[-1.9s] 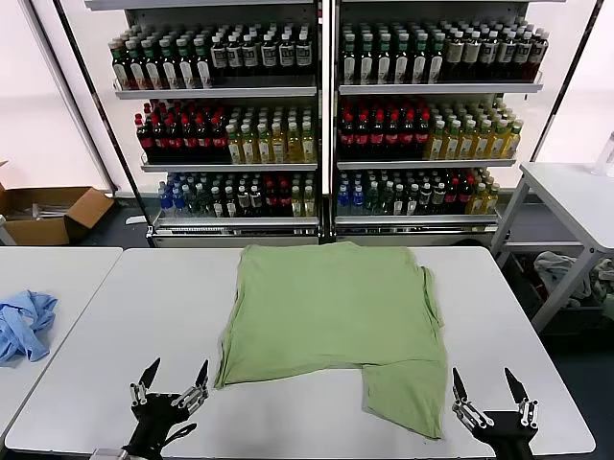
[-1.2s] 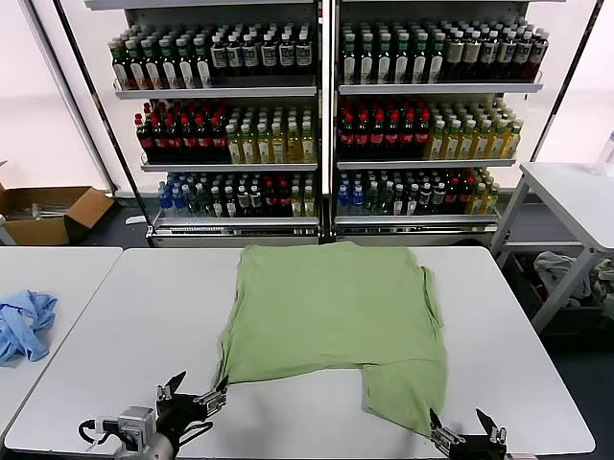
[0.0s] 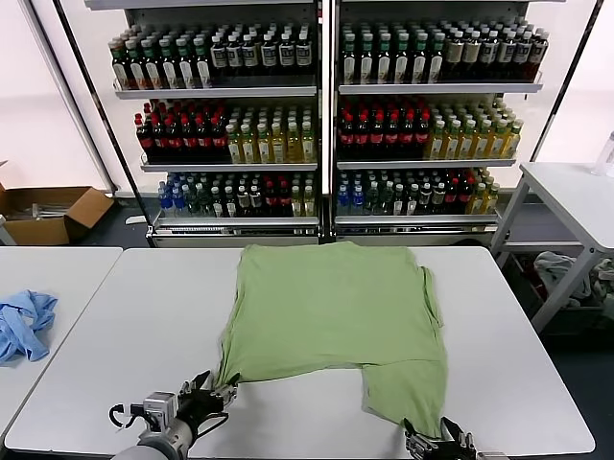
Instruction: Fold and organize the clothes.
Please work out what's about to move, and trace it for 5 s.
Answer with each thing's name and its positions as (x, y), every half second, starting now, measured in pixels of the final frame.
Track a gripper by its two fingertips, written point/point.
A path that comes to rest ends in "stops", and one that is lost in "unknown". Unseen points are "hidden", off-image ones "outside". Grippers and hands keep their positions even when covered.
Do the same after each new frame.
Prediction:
green polo shirt: (340, 322) (340, 321) (340, 320) (336, 311) (334, 303) (332, 295) (330, 287) stops
robot's left gripper: (213, 373)/(240, 374) (230, 378)/(234, 379) (230, 374)/(232, 375) (225, 342)/(227, 342) (239, 308)/(241, 308) (242, 284)/(244, 285) (237, 281)/(238, 281) (227, 274)/(242, 276) (208, 279)/(243, 285) (214, 311)/(248, 316) (211, 316)/(244, 318)
robot's right gripper: (437, 426)/(407, 427) (427, 428)/(415, 428) (429, 404)/(427, 404) (440, 352)/(437, 352) (433, 301)/(430, 301) (420, 269)/(417, 269) (412, 265)/(410, 266) (432, 264)/(412, 268) (451, 277)/(414, 282) (454, 309)/(417, 313) (452, 318)/(417, 321)

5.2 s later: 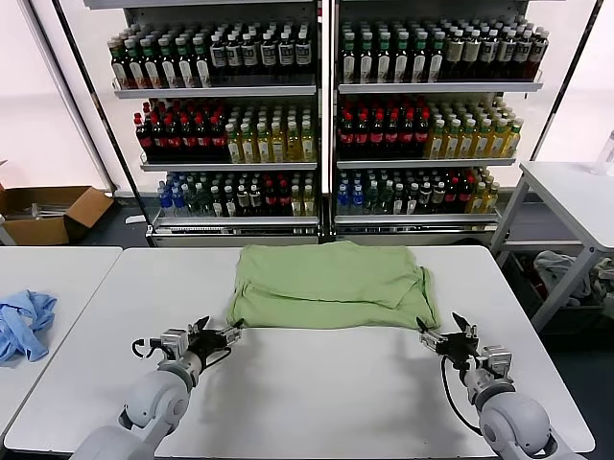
green polo shirt: (332, 287) (332, 287) (332, 287) (332, 287) (329, 299) (324, 328) (319, 356) (318, 371) stops
robot's left gripper: (212, 316)/(244, 317) (225, 313)/(245, 314) (235, 313)/(242, 313) (236, 312)/(238, 312) (221, 319)/(223, 319) (201, 358)/(204, 358) (182, 398)/(185, 398) (177, 417)/(187, 417) (157, 392)/(198, 395) (177, 307)/(221, 311) (193, 283)/(231, 288)
robot's right gripper: (450, 318)/(415, 322) (440, 319)/(412, 323) (430, 320)/(419, 322) (430, 319)/(428, 320) (430, 330)/(428, 331) (435, 380)/(432, 381) (441, 415)/(439, 416) (446, 424)/(435, 430) (466, 385)/(427, 400) (460, 281)/(419, 293) (423, 244)/(388, 253)

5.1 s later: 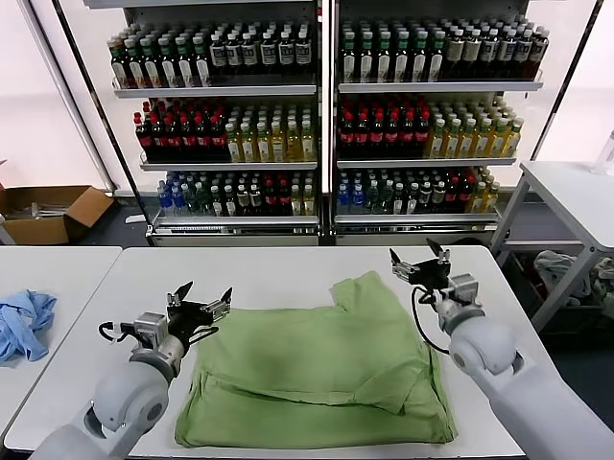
green polo shirt: (318, 374) (318, 374) (318, 374) (318, 374) (318, 374) (318, 374) (314, 371) (312, 379) (313, 392) (316, 398) (321, 400)
robot's left gripper: (195, 282)/(232, 287) (194, 286)/(229, 292) (194, 298)/(227, 303) (199, 308)/(228, 311) (218, 314)/(227, 316) (223, 310)/(225, 310) (213, 298)/(214, 298) (203, 320)/(205, 321) (204, 347)/(206, 348) (201, 372)/(203, 373) (202, 381)/(205, 382)
robot's right gripper: (415, 246)/(381, 255) (400, 267)/(371, 274) (392, 275)/(363, 282) (388, 279)/(360, 288) (377, 291)/(362, 296) (373, 288)/(371, 289) (381, 282)/(379, 283) (389, 314)/(387, 315) (407, 350)/(405, 351) (415, 372)/(413, 374) (426, 378)/(423, 379)

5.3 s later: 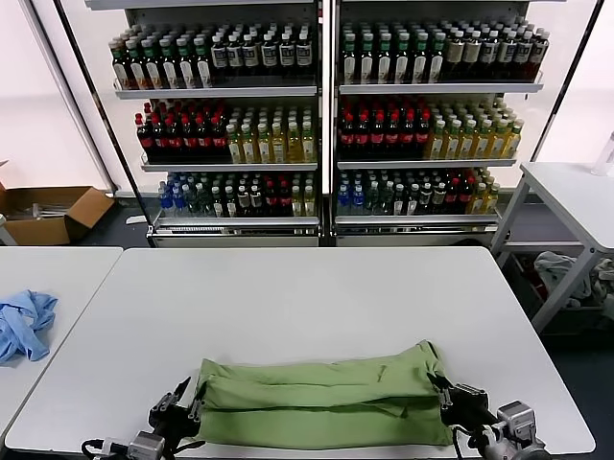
green polo shirt: (324, 402) (327, 402) (328, 402) (328, 402) (328, 402) (308, 395) (288, 388) (253, 379) (197, 365) (221, 367) (241, 369)
robot's left gripper: (191, 377)/(207, 381) (171, 365)/(212, 376) (177, 375)/(220, 383) (191, 385)/(232, 386) (199, 386)/(234, 383) (218, 389)/(230, 387) (208, 369)/(211, 369) (118, 331)/(121, 330) (112, 313)/(116, 312) (210, 314)/(214, 314) (271, 332)/(274, 333)
robot's right gripper: (434, 378)/(431, 379) (459, 347)/(433, 349) (484, 336)/(438, 340) (513, 323)/(467, 327) (536, 312)/(489, 314) (548, 302)/(501, 302) (543, 294)/(496, 294) (533, 290)/(487, 290) (529, 290)/(484, 290) stops

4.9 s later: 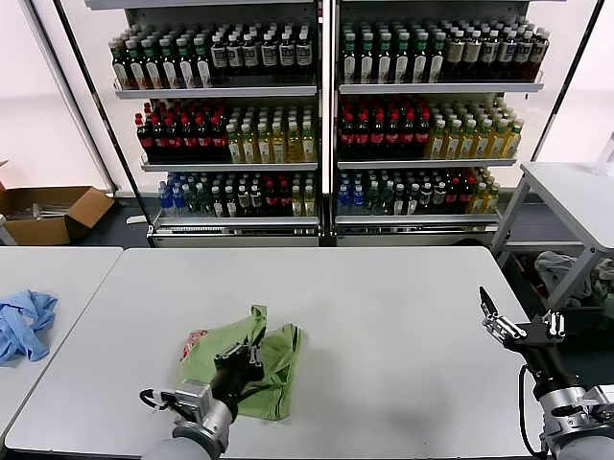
green polo shirt: (241, 368) (240, 373) (248, 374) (248, 374) (249, 374) (251, 374) (250, 374) (236, 369) (218, 357) (199, 343) (215, 332)
robot's left gripper: (261, 327)/(264, 327) (289, 343)/(297, 345) (284, 341)/(315, 353) (199, 326)/(239, 331) (171, 350)/(210, 349) (181, 359)/(218, 357) (194, 361)/(221, 360) (195, 350)/(201, 350) (118, 276)/(123, 276) (200, 319)/(204, 320) (272, 324)/(275, 325)
robot's right gripper: (524, 290)/(479, 291) (524, 292)/(479, 292) (519, 291)/(474, 292) (523, 288)/(478, 289) (525, 288)/(479, 288) (522, 289)/(477, 289) (520, 289)/(475, 290) (515, 287)/(470, 287) (508, 284)/(464, 284) (511, 283)/(466, 283) (504, 284)/(460, 284)

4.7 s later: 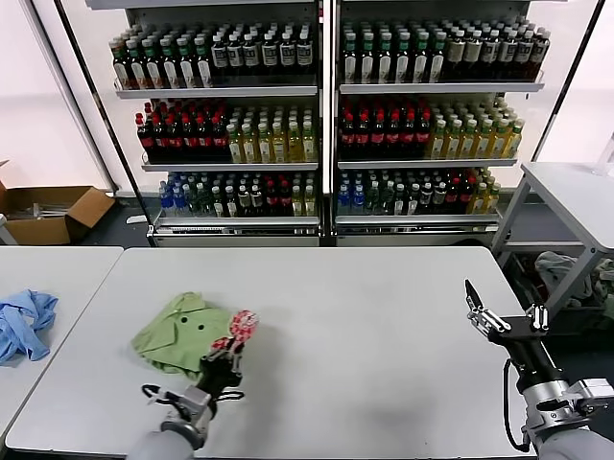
green polo shirt: (192, 337) (231, 329) (241, 334) (241, 334) (241, 334) (241, 334) (242, 332) (287, 323) (332, 315) stops
robot's left gripper: (240, 333)/(243, 334) (278, 309)/(288, 314) (244, 260)/(281, 271) (199, 265)/(246, 274) (191, 279)/(238, 288) (188, 284)/(235, 293) (188, 288)/(235, 296) (190, 292)/(237, 300) (196, 294)/(242, 302) (198, 299)/(243, 307) (183, 309)/(227, 316)
robot's right gripper: (508, 284)/(464, 284) (502, 285)/(458, 285) (482, 281)/(440, 282) (389, 310)/(354, 313) (326, 337)/(293, 344) (300, 335)/(281, 339) (288, 334)/(285, 334) (335, 316)/(332, 317) (387, 293)/(373, 297) (433, 265)/(396, 276) (508, 313)/(461, 315)

